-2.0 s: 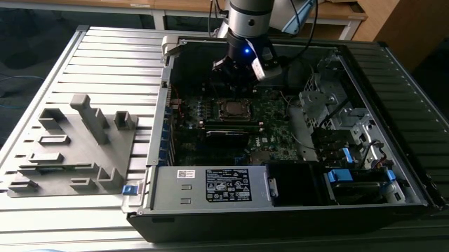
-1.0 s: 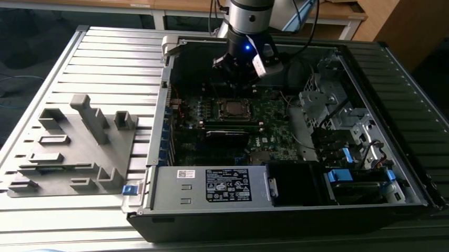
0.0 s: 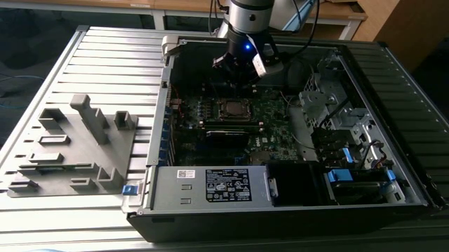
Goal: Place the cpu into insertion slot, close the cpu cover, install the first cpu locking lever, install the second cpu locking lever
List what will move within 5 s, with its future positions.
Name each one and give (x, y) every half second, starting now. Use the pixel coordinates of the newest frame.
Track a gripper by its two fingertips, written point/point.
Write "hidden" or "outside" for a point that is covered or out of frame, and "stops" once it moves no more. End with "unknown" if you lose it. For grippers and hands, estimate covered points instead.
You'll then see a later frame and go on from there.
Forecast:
gripper: (239, 96)/(239, 96) (239, 96)/(239, 96) (238, 96)/(238, 96) (235, 96)/(235, 96) (231, 96)/(231, 96) (230, 96)/(230, 96) (229, 96)/(229, 96) stops

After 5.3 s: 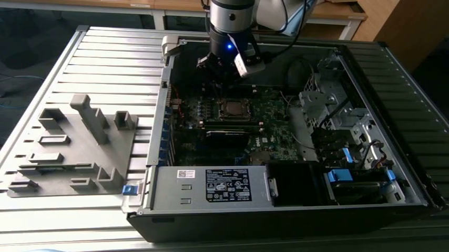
gripper: (226, 96)/(225, 96) (226, 96)/(225, 96) (225, 96)/(225, 96) (224, 96)/(224, 96) (224, 96)/(224, 96) (223, 96)/(223, 96) (221, 96)/(221, 96) (219, 96)/(219, 96) (217, 96)/(217, 96) stops

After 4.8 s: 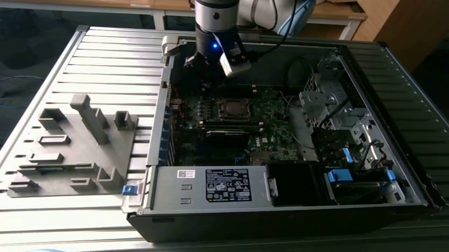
gripper: (215, 96)/(215, 96) (215, 95)/(215, 95) (215, 93)/(215, 93) (215, 91)/(214, 91) (212, 92)/(211, 91) (210, 92)/(209, 92) (209, 90)/(208, 90) (208, 89)/(208, 89) (207, 89)/(207, 89) (207, 86)/(207, 86) (207, 85)/(207, 85)

